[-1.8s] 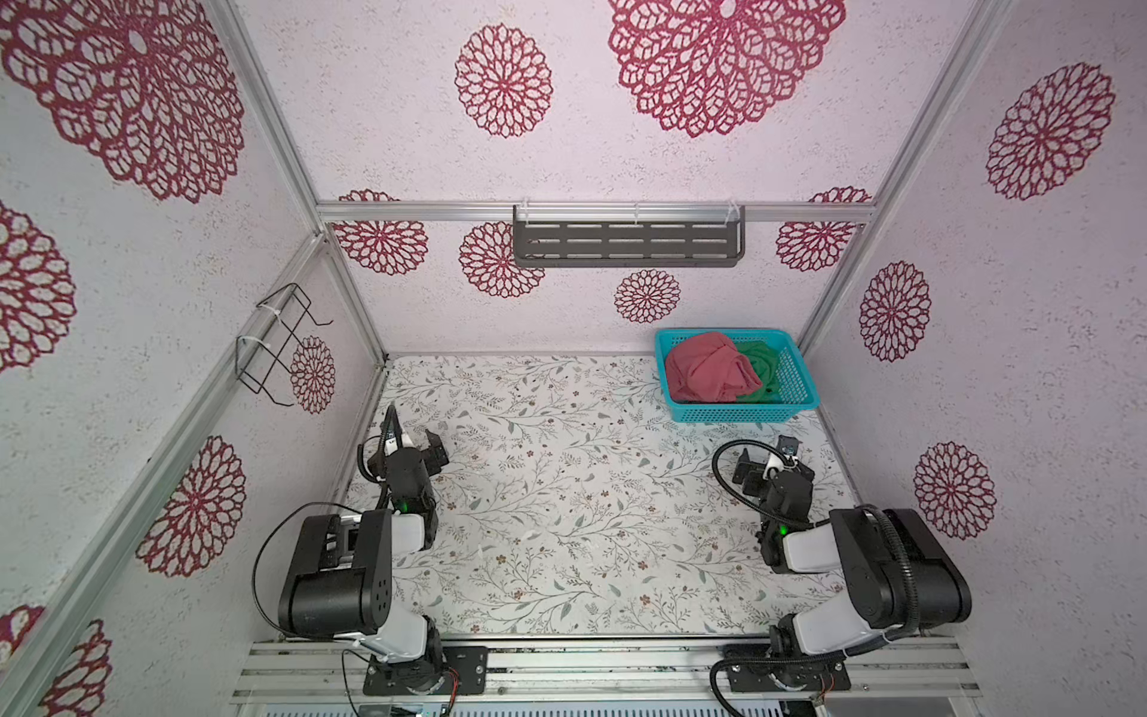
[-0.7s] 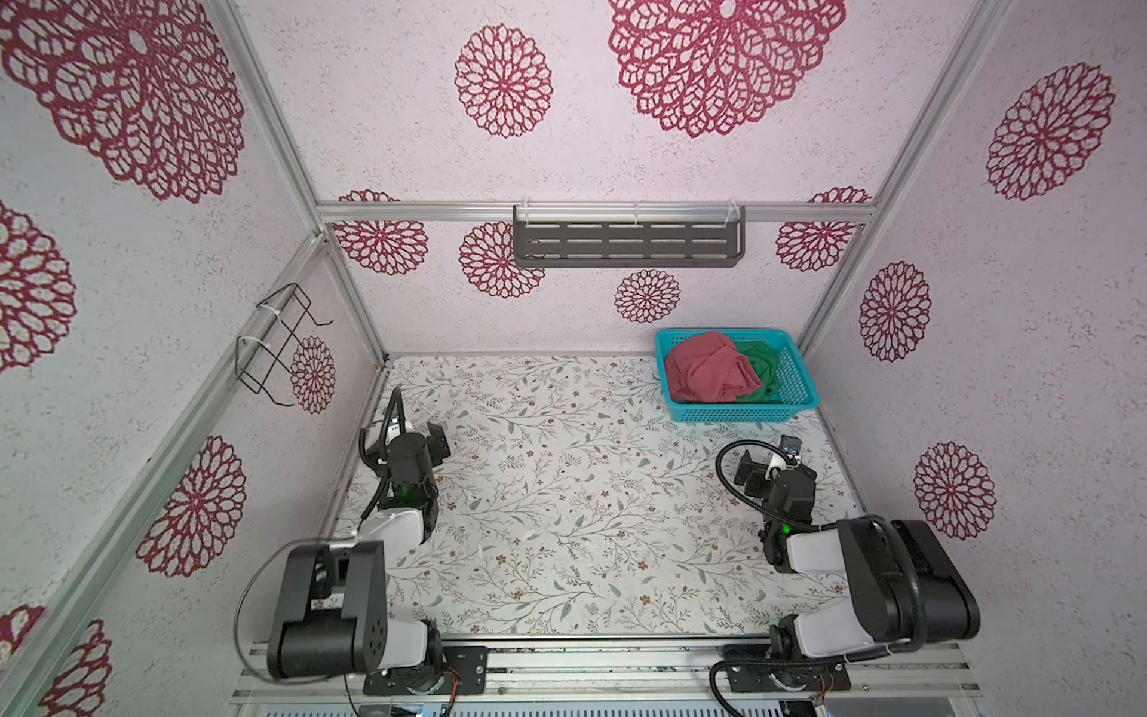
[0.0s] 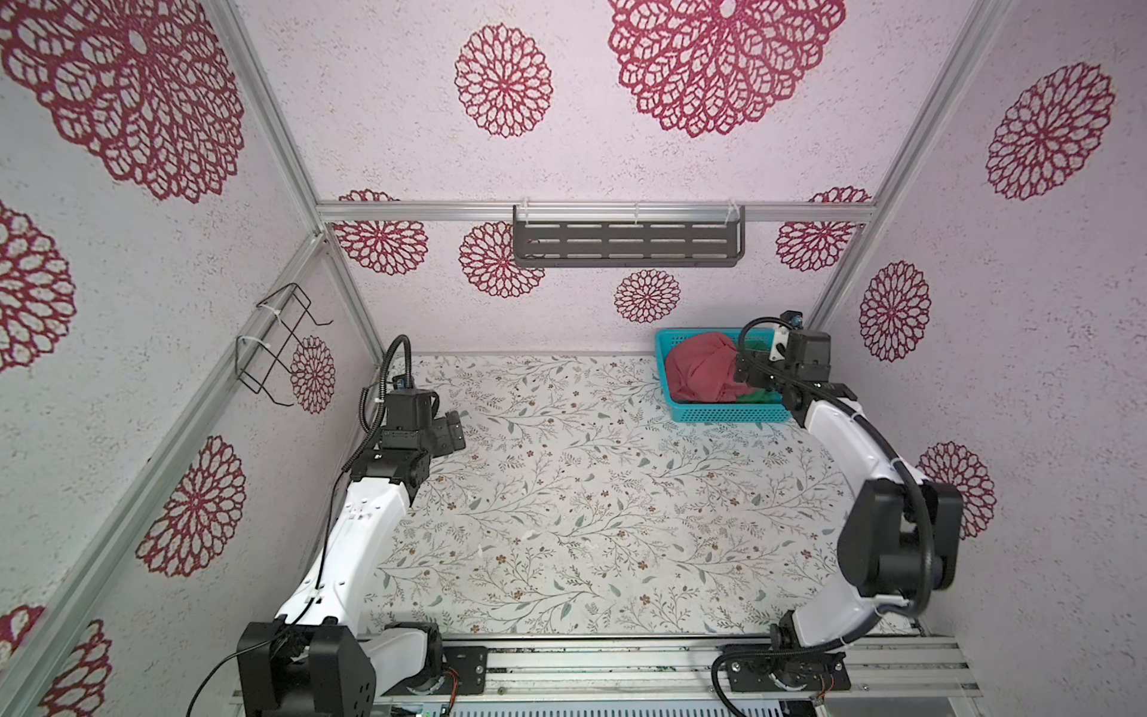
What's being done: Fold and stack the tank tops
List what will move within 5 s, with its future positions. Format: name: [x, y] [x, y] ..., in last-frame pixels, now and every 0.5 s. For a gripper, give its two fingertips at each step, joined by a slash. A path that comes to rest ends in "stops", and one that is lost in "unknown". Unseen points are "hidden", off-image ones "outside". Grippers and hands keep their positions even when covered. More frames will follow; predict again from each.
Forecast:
red tank top: [710, 369] [710, 369] [715, 355] [643, 403] [572, 452] [572, 449] [572, 446] [572, 446] [572, 446] [575, 440] [586, 455]
robot's left gripper: [403, 435]/[451, 423] [405, 436]/[453, 424] [410, 435]/[458, 424] [412, 425]/[459, 413] [423, 435]/[465, 423] [481, 494]/[504, 488] [515, 526]/[538, 519] [531, 506]/[540, 503] [516, 514]/[535, 509] [529, 491]/[530, 491] [486, 449]/[487, 449]
robot's right gripper: [739, 357]/[784, 363] [719, 374]/[734, 378] [726, 318]/[727, 318] [639, 312]/[640, 311] [594, 379]/[598, 378] [628, 401]/[663, 395] [602, 510]/[616, 507] [589, 491]/[596, 491] [582, 480]/[594, 481] [593, 478]/[593, 478] [657, 428]/[658, 428]

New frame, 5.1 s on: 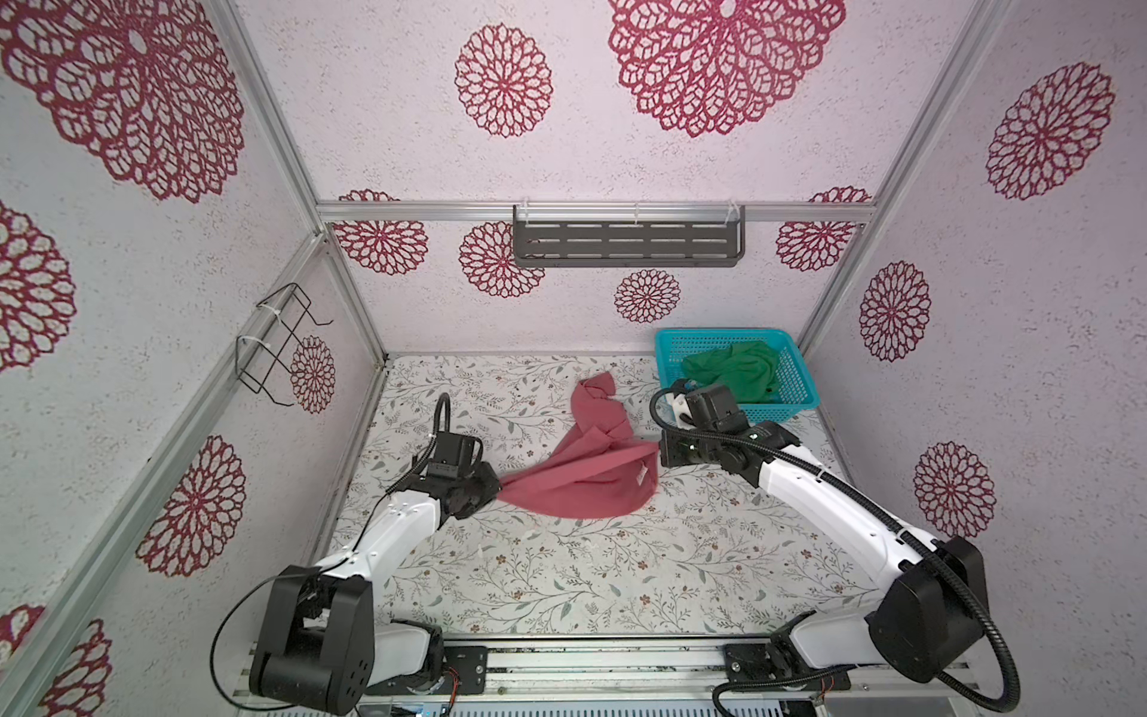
red tank top: [590, 464] [586, 483] [586, 486] [586, 486] [586, 486] [586, 486] [586, 486] [586, 480] [580, 403] [563, 439] [560, 366]
robot's left gripper: [494, 488]/[495, 488] [484, 519]/[506, 506] [488, 522]/[509, 512] [503, 532]/[507, 530] [504, 531]/[505, 531] [504, 531]/[506, 530] [504, 531]/[505, 530] [500, 518]/[501, 517] [474, 358]/[476, 357] [451, 353]/[452, 353] [461, 295]/[462, 295]
robot's right gripper: [661, 446]/[661, 446] [651, 532]/[671, 527] [684, 530]/[697, 531] [660, 525]/[672, 526] [627, 521]/[641, 519] [652, 519]/[662, 519] [643, 525]/[655, 524] [654, 509]/[655, 509] [681, 393]/[682, 393] [699, 368]/[700, 368] [681, 311]/[682, 311]

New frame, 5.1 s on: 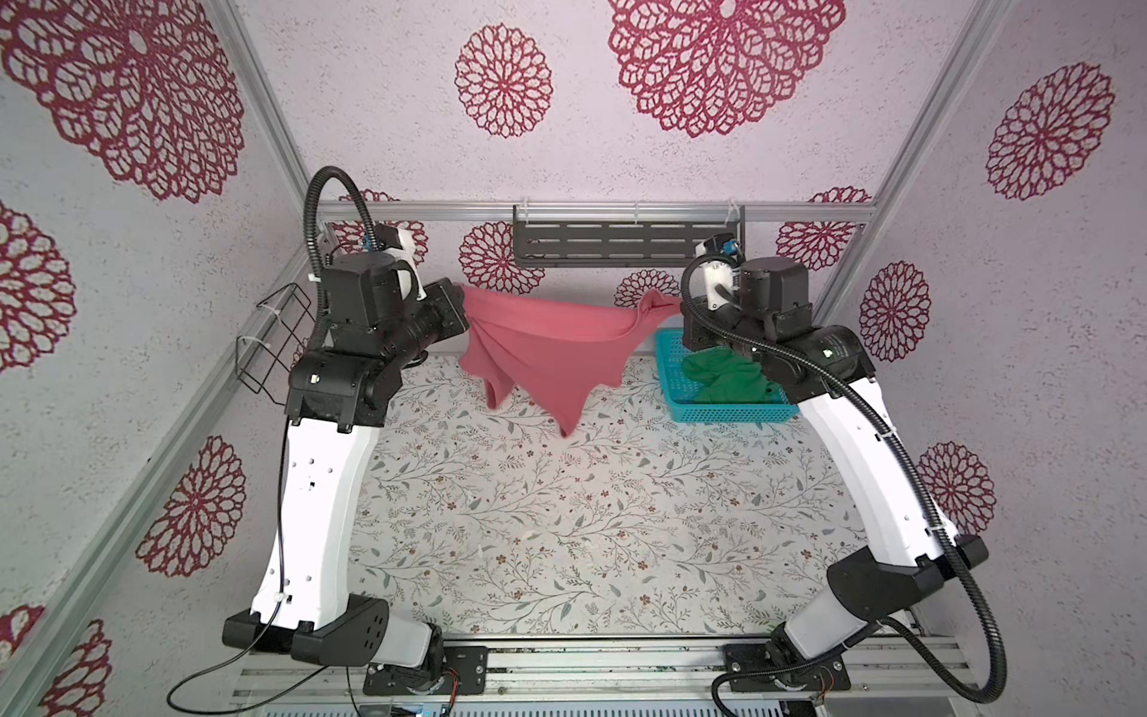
red tank top: [561, 348] [555, 402] [551, 425] [548, 441] [545, 454] [545, 457] [545, 458] [547, 472] [554, 473] [552, 470] [554, 457]
robot's left gripper: [457, 292]/[459, 291] [435, 333]/[436, 332] [385, 367]/[386, 367] [453, 388]/[454, 387] [455, 358]/[485, 345] [489, 424]/[508, 415] [502, 418]/[519, 409] [552, 401]/[573, 397] [524, 401]/[550, 397] [518, 455]/[535, 447] [527, 410]/[542, 405]
robot's right gripper: [685, 306]/[685, 306] [714, 323]/[715, 323] [704, 343]/[705, 342] [636, 365]/[636, 365] [604, 353]/[633, 349] [604, 443]/[613, 440] [609, 468]/[613, 467] [582, 532]/[592, 529] [630, 453]/[637, 452] [621, 445]/[625, 444] [628, 501]/[632, 500]

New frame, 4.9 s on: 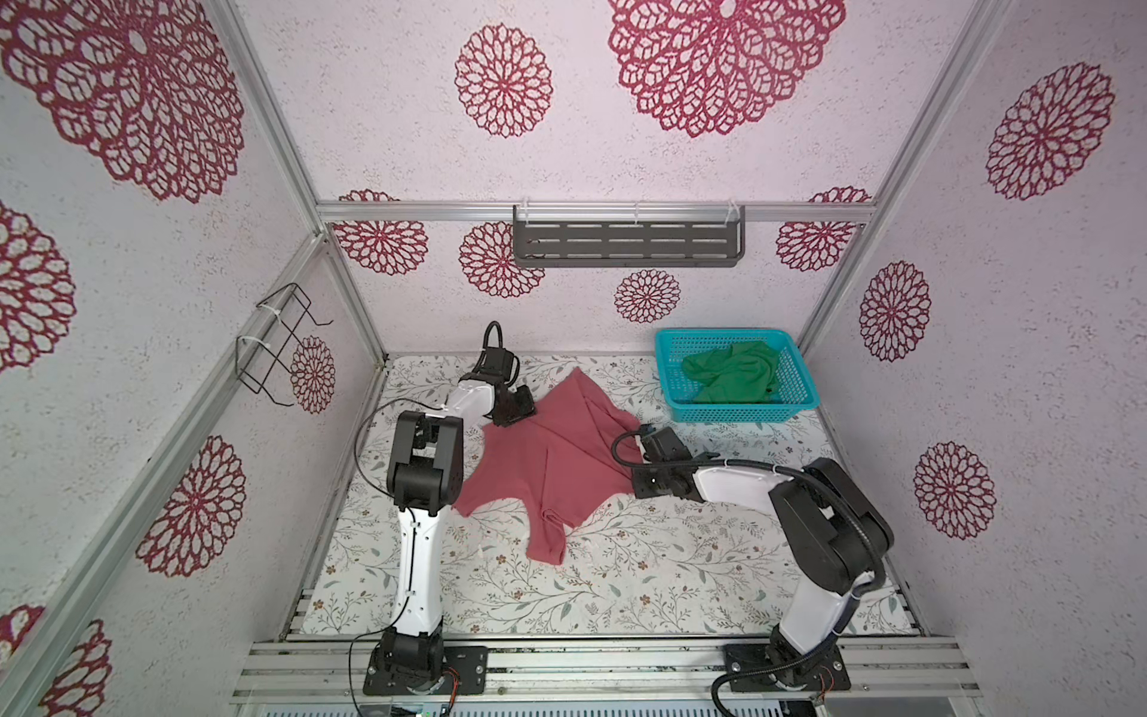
red tank top: [554, 459] [557, 450] [557, 450] [557, 450] [566, 465] [567, 470] [569, 475] [573, 481] stops
robot's left gripper: [522, 417]/[537, 410] [529, 406]/[557, 403] [503, 504]/[516, 499] [508, 532]/[518, 526] [463, 530]/[473, 525] [428, 512]/[448, 505] [467, 534]/[485, 524] [457, 522]/[475, 513] [442, 489]/[467, 480] [514, 499]/[537, 492] [510, 507]/[533, 499]
robot's right gripper: [636, 483]/[640, 482] [626, 501]/[635, 500] [633, 483]/[640, 483] [628, 489]/[633, 489] [664, 503]/[667, 503] [678, 510]/[685, 510] [663, 502]/[670, 502] [682, 541]/[690, 542] [675, 463]/[684, 464] [643, 441]/[656, 441] [647, 442]/[648, 442]

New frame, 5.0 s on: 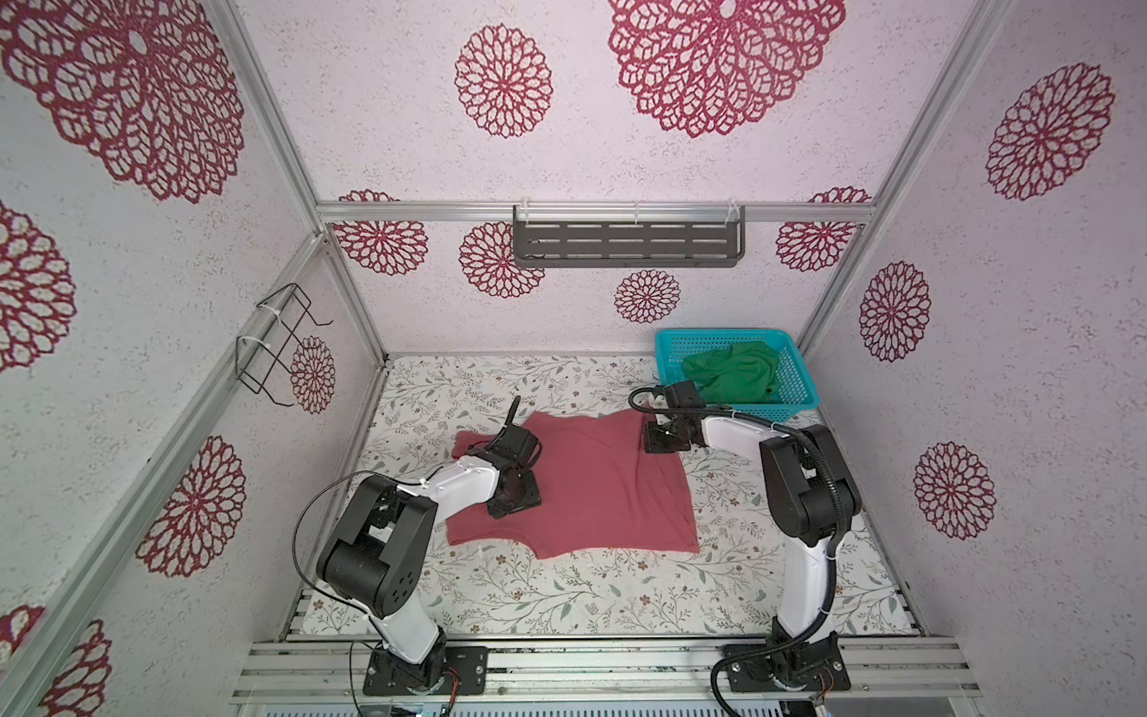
robot's right gripper: [647, 442]/[648, 442] [674, 440]/[675, 440] [675, 466]/[682, 466] [669, 515]/[681, 514] [678, 516]/[680, 516] [686, 529]/[696, 528] [675, 517]/[685, 516] [679, 520]/[680, 520] stops

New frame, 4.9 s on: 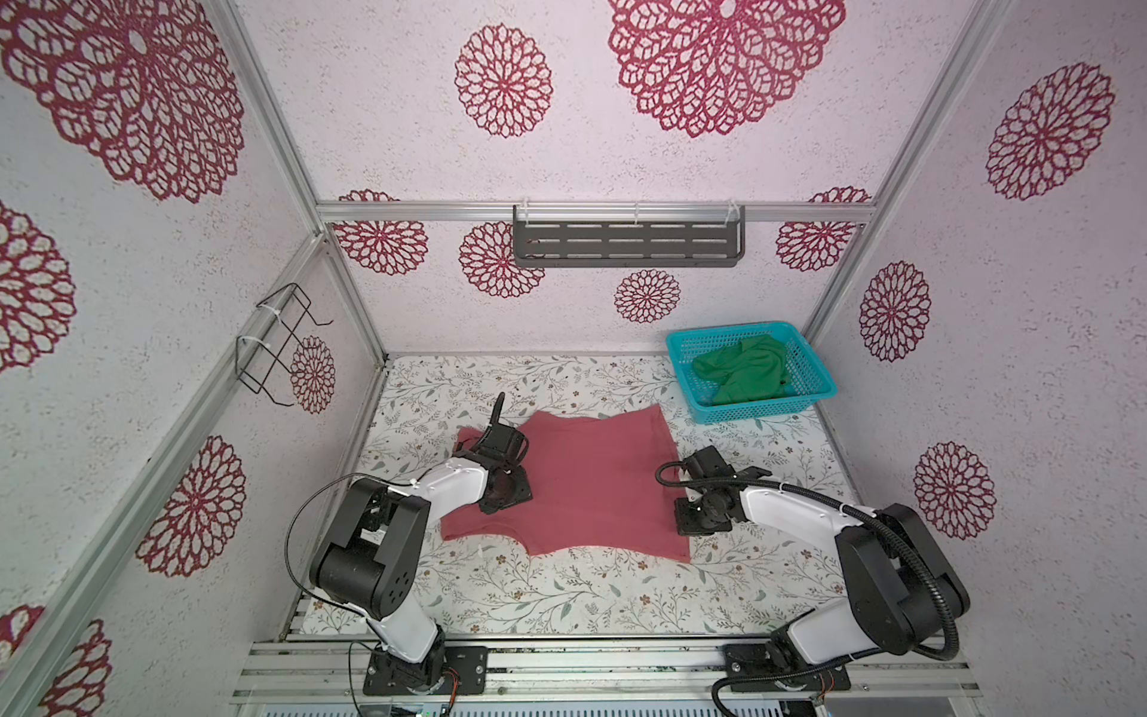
robot's left gripper: [502, 501]/[524, 493] [502, 501]/[524, 493] [502, 502]/[524, 493] [493, 509]/[515, 499] [490, 509]/[512, 498] [482, 508]/[505, 497] [490, 498]/[513, 488] [487, 470]/[509, 461] [494, 495]/[521, 485] [512, 555]/[530, 533] [518, 544]/[528, 527]
robot's right gripper: [682, 527]/[683, 527] [690, 533]/[691, 533] [701, 554]/[703, 554] [646, 422]/[652, 423] [654, 410]/[661, 410] [641, 409]/[649, 408] [642, 426]/[648, 425] [638, 404]/[645, 404] [650, 457]/[667, 454] [681, 525]/[699, 524] [668, 546]/[685, 544]

